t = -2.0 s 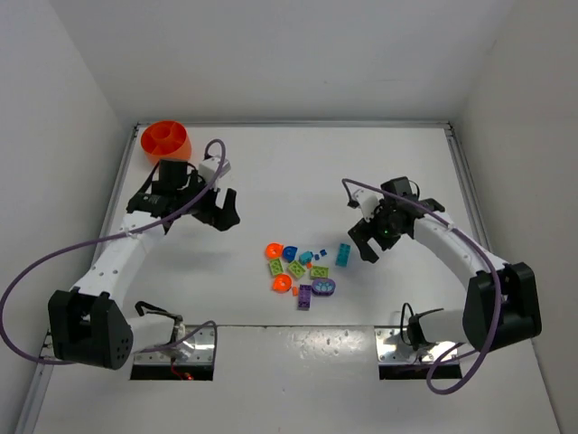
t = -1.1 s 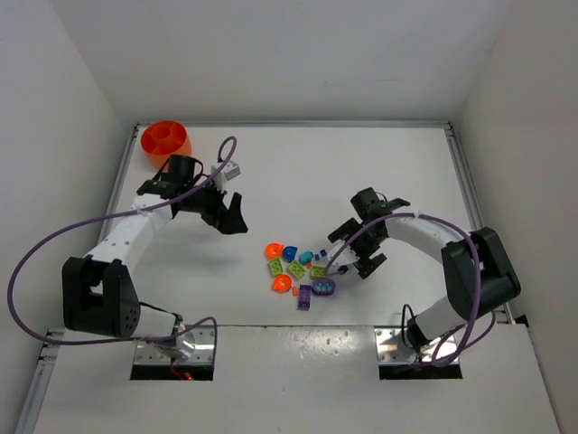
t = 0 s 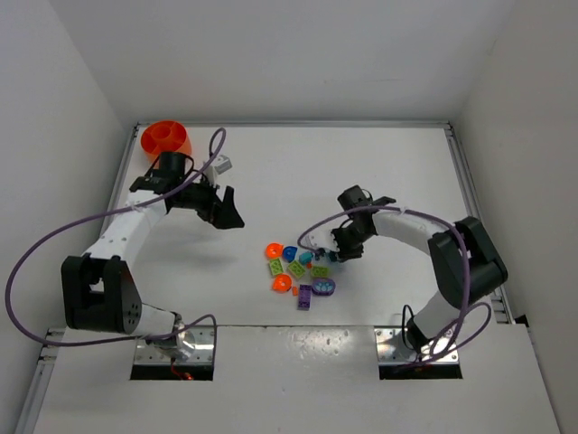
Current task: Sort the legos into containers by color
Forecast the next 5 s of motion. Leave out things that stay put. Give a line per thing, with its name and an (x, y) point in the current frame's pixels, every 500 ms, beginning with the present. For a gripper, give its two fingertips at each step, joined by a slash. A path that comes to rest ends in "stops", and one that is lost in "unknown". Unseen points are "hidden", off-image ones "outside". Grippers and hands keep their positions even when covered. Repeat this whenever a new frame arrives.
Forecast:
long teal brick: (337, 255) (303, 228) (277, 213) (268, 218) (262, 225) (263, 224) (244, 205) (190, 155) (175, 149) (170, 138) (168, 143)
robot's left gripper: (228, 211)/(244, 224) (241, 213)/(251, 218) (253, 215)/(260, 215) (259, 214)/(266, 213) (261, 216)/(265, 215) (261, 215)/(264, 215) (243, 204)/(249, 205) (178, 150)/(188, 149) (168, 148)/(177, 146) (164, 133)/(173, 130) (160, 139)/(169, 137)
robot's right gripper: (340, 260)/(336, 251) (298, 219)/(302, 211) (275, 220)/(279, 213) (264, 224)/(268, 216) (262, 228)/(266, 220) (263, 223)/(268, 215) (275, 218)/(286, 198) (329, 248)/(343, 226) (338, 236)/(356, 219) (331, 228)/(350, 213) (331, 229)/(349, 215)

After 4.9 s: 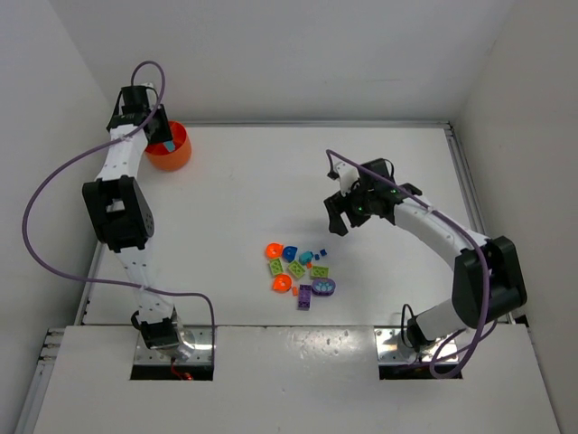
small teal brick: (306, 258) (306, 258) (306, 258) (306, 258) (306, 258) (306, 258) (300, 252) (290, 241) (279, 230) (268, 230) (259, 229)
robot's left gripper: (161, 140)/(170, 137) (159, 137)/(168, 135) (153, 139)/(172, 134) (176, 144)/(195, 143) (206, 167)/(220, 171) (210, 171)/(222, 176) (208, 172)/(220, 176) (209, 179)/(220, 181) (220, 196)/(227, 199) (244, 212)/(246, 217) (257, 221)/(259, 226)
robot's right gripper: (331, 229)/(349, 215) (329, 232)/(347, 218) (329, 232)/(345, 219) (324, 246)/(334, 233) (318, 267)/(318, 250) (313, 263)/(309, 245) (308, 262)/(304, 247) (304, 260)/(303, 254) (282, 233)/(282, 227) (264, 231)/(264, 229) (263, 227)/(262, 226)

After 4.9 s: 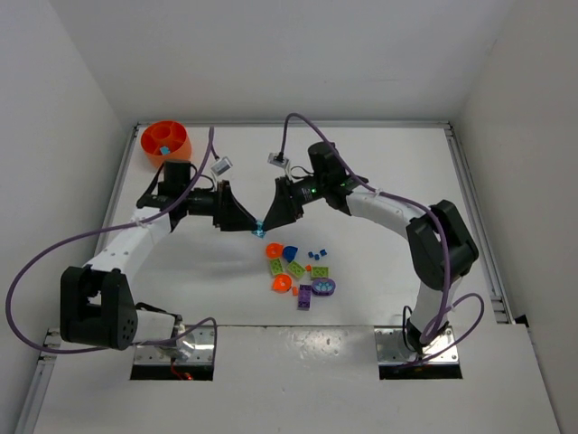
small teal brick: (259, 230) (257, 225) (234, 197) hidden hidden (169, 148) hidden hidden hidden hidden hidden
robot's left gripper: (256, 220)/(258, 226) (258, 224)/(258, 227) (232, 197)/(237, 199) (177, 151)/(184, 151) (163, 143)/(170, 142) (165, 143)/(171, 142) (165, 143)/(172, 142) (161, 143)/(176, 140) (168, 139)/(185, 137) (184, 173)/(203, 178) (181, 175)/(202, 178)
robot's right gripper: (262, 227)/(262, 226) (263, 226)/(263, 224) (279, 219)/(282, 208) (287, 217)/(293, 202) (287, 217)/(294, 202) (288, 219)/(294, 205) (287, 221)/(294, 208) (287, 222)/(294, 208) (295, 236)/(300, 220) (312, 277)/(315, 259) (298, 281)/(305, 264)

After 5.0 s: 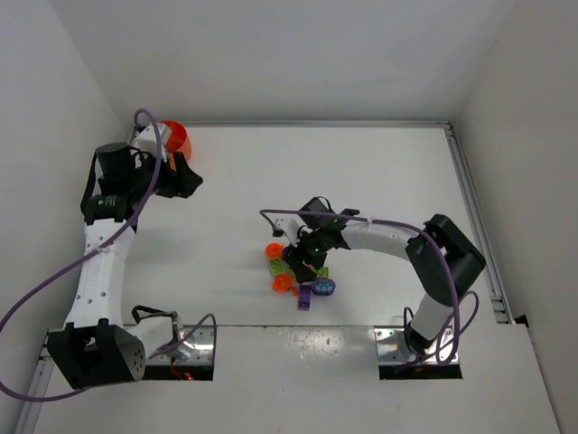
lime green brick: (296, 269) hidden (295, 259) (278, 243) (266, 235) (263, 238) (262, 239) (261, 236) (225, 174) (174, 123) (160, 123)
robot's left gripper: (181, 174)/(201, 178) (178, 172)/(199, 175) (181, 176)/(201, 179) (220, 214)/(232, 215) (235, 219)/(245, 220) (247, 225)/(255, 225) (256, 234)/(262, 233) (258, 234)/(260, 234) (229, 190)/(234, 191) (158, 114)/(165, 113) (154, 124)/(161, 123)
robot's right gripper: (298, 280)/(305, 263) (297, 276)/(303, 263) (297, 273)/(300, 265) (281, 249)/(284, 240) (269, 241)/(272, 232) (266, 245)/(269, 236) (266, 246)/(269, 237) (267, 245)/(270, 234) (293, 242)/(304, 221) (303, 232)/(316, 213) (306, 231)/(319, 213)

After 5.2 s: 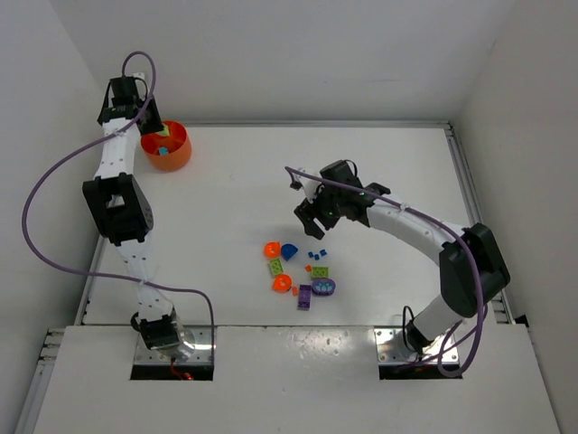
lime green brick: (275, 267) (275, 267) (275, 267) (275, 267) hidden hidden hidden (274, 267) hidden hidden (245, 227)
round orange piece: (282, 283) (282, 283) (282, 283) (282, 283) (282, 283) (288, 280) (290, 278) stops
robot's left gripper: (155, 128)/(161, 127) (149, 124)/(156, 123) (148, 127)/(164, 124) (162, 137)/(183, 136) (136, 157)/(171, 152) (132, 166)/(167, 155) (136, 173)/(169, 162) (144, 182)/(176, 172) (152, 187)/(183, 178) (178, 199)/(205, 196) (212, 213)/(226, 210)
robot's right gripper: (307, 231)/(320, 213) (307, 232)/(320, 214) (308, 232)/(321, 215) (310, 262)/(318, 244) (278, 274)/(286, 260) (275, 283)/(286, 268) (265, 273)/(276, 260) (278, 278)/(290, 264) (272, 270)/(281, 259) (276, 269)/(281, 262) (239, 227)/(243, 218)

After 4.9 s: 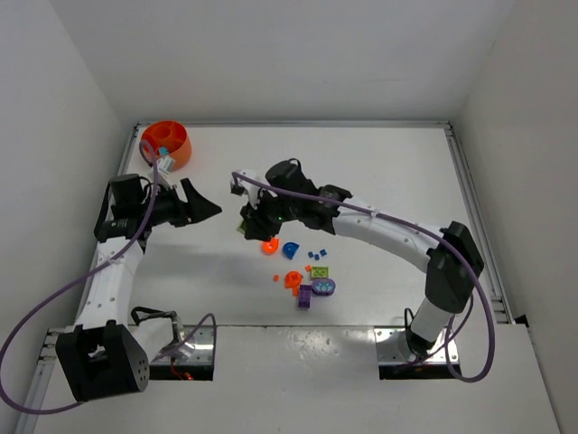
lime green brick: (246, 228) (241, 224) (238, 222) (231, 207) (176, 122) (161, 122) (158, 129) (162, 136) hidden hidden hidden
robot's left gripper: (205, 211)/(221, 208) (227, 216)/(236, 214) (232, 217)/(238, 216) (229, 206)/(232, 205) (168, 118)/(175, 117) (154, 119)/(161, 117) (153, 127)/(160, 126) (148, 123)/(169, 118) (171, 141)/(194, 140) (174, 161)/(196, 161) (173, 164)/(195, 163)
robot's right gripper: (247, 234)/(250, 225) (239, 229)/(242, 220) (239, 226)/(242, 216) (236, 228)/(246, 206) (279, 219)/(293, 198) (301, 219)/(316, 201) (303, 219)/(318, 202) (312, 228)/(324, 214) (333, 272)/(339, 255) (323, 276)/(329, 261) (322, 277)/(326, 269)

